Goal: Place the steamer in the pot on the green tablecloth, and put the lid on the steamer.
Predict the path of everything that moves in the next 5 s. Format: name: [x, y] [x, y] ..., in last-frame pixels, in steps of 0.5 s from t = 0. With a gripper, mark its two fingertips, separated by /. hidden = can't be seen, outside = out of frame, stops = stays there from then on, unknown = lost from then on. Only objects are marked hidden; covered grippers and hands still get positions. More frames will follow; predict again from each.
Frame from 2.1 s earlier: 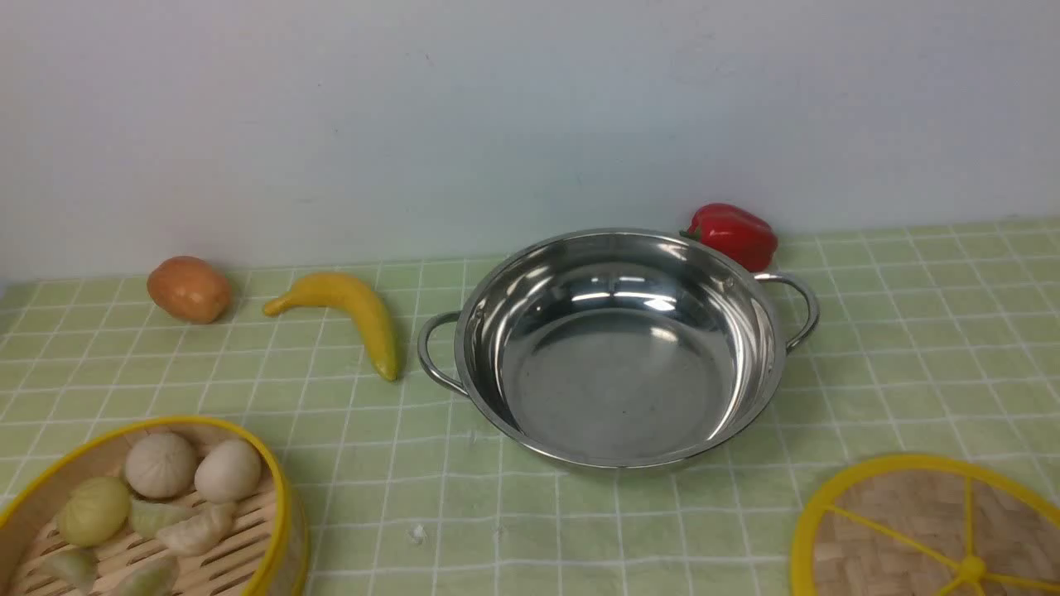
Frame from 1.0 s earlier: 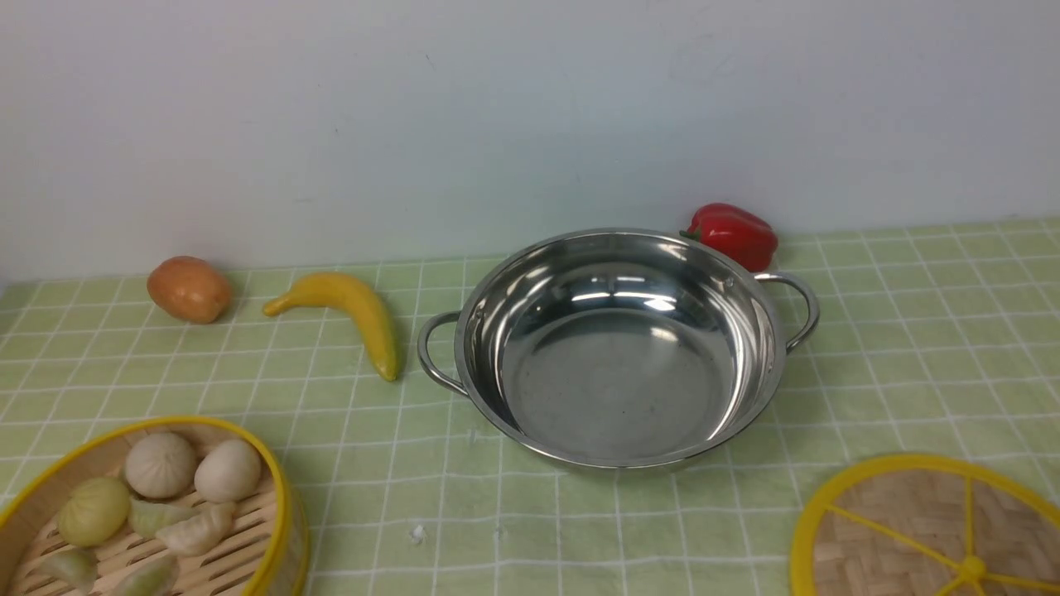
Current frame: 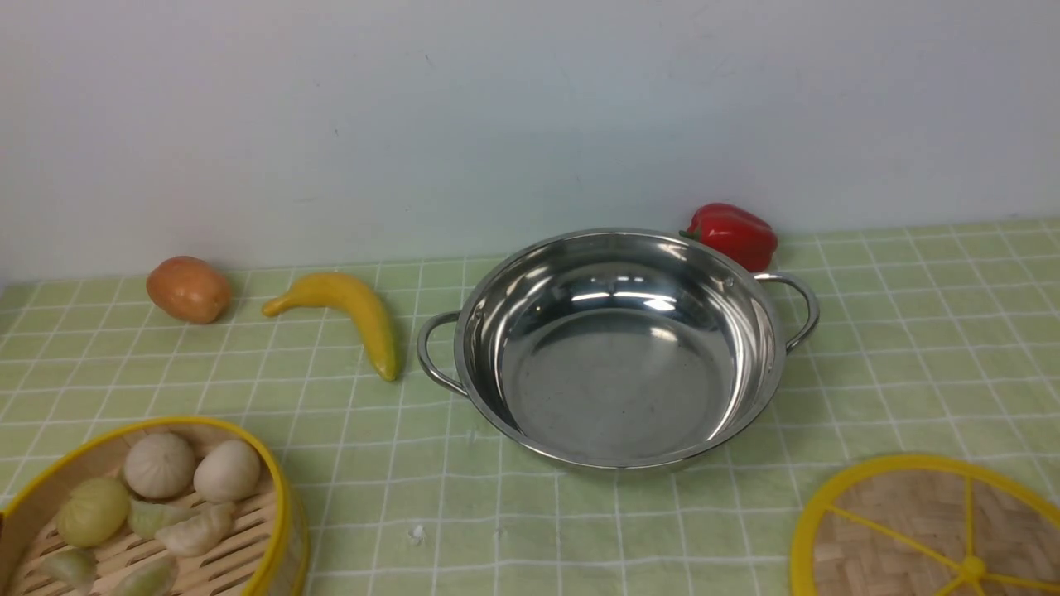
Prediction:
bamboo steamer with dumplings: [139, 540] [139, 540] [139, 540] [139, 540] [137, 538] [157, 497] [313, 303] [480, 249] [609, 324] [614, 343] [613, 344]
robot's left gripper: outside [44, 583]/[93, 594] outside outside outside [224, 593]/outside [364, 379]/[367, 386] [564, 363]/[565, 370] [618, 415]/[619, 421] [625, 432]/[626, 442] [604, 366]/[624, 441]

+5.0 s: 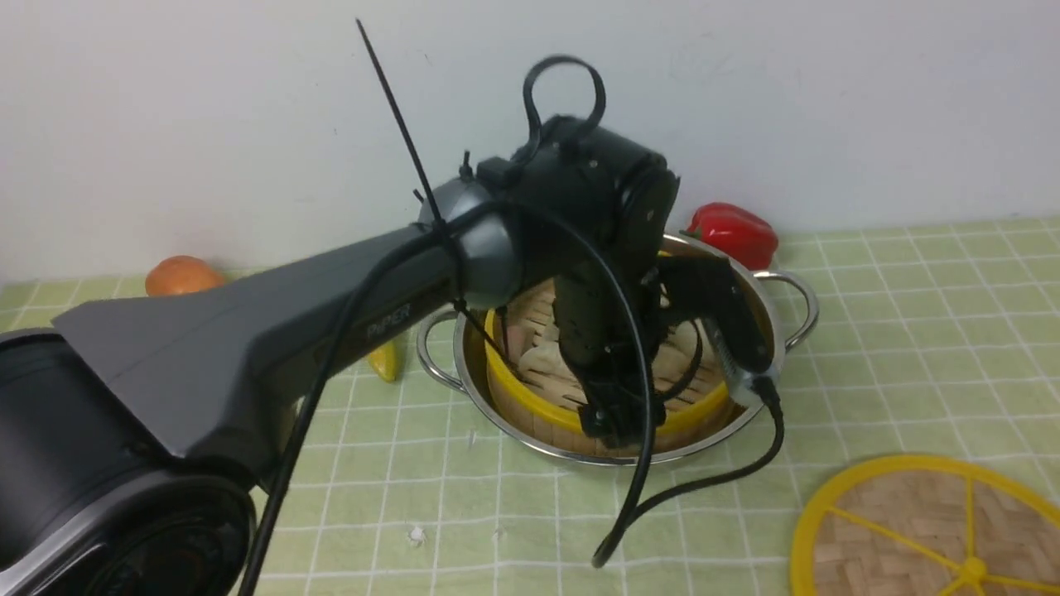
robot's left gripper: [604, 366]/[624, 441] [565, 107]/[587, 139] outside outside outside outside outside outside outside stops
robot's right gripper: outside outside outside outside outside outside outside outside outside outside [965, 553]/[996, 538]

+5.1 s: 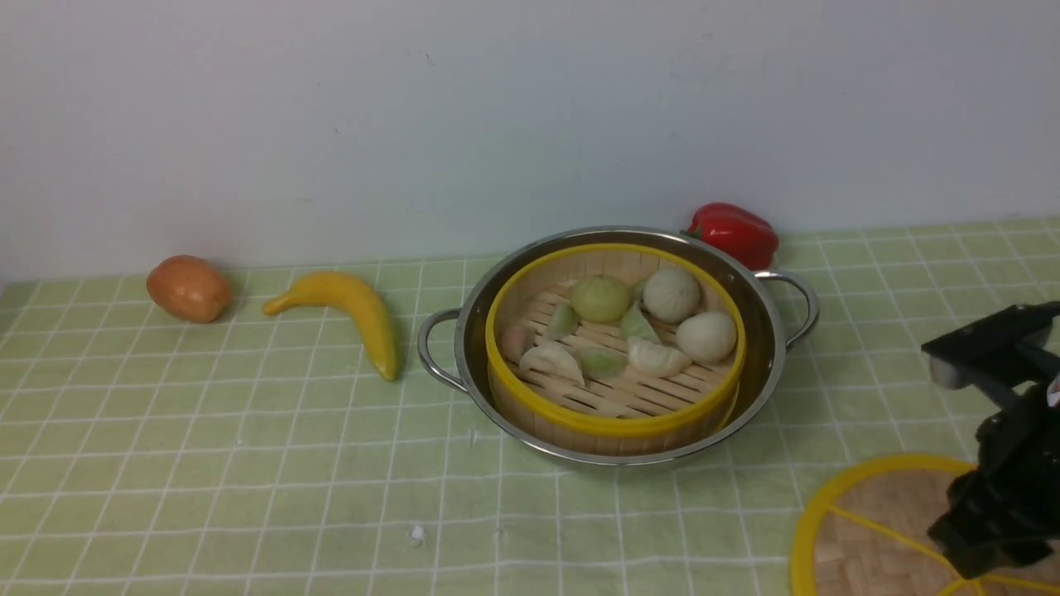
yellow-rimmed woven lid: [966, 578] [966, 578] [968, 580] [997, 529] [855, 406] [675, 306] [629, 305] [619, 317] [614, 329] [617, 325] [621, 320]
robot's right gripper: [962, 562]/[994, 549] [950, 573]/[980, 561] [970, 583]/[991, 575] [1010, 560]/[1031, 552] [914, 369]/[934, 358] [668, 267]/[681, 254] [636, 279]/[648, 267] [610, 281]/[622, 269] [603, 295]/[615, 284] [607, 286]/[620, 275] [606, 285]/[642, 253]

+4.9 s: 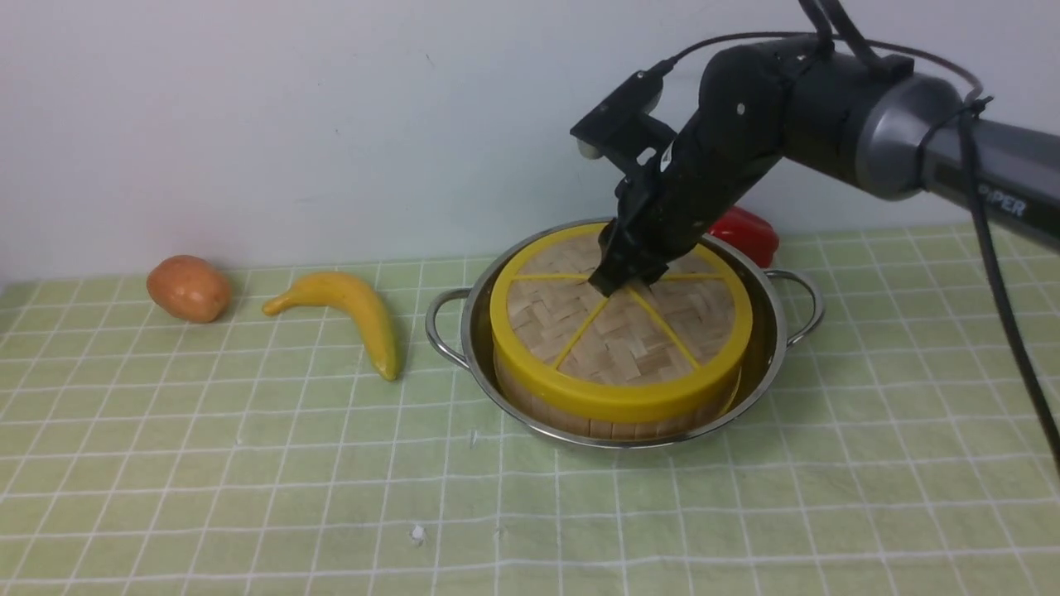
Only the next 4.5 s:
robot's right gripper: [611, 280]/[631, 263] [598, 196]/[648, 160] [598, 27]/[598, 27] [684, 161]/[686, 161] outside outside outside outside stops

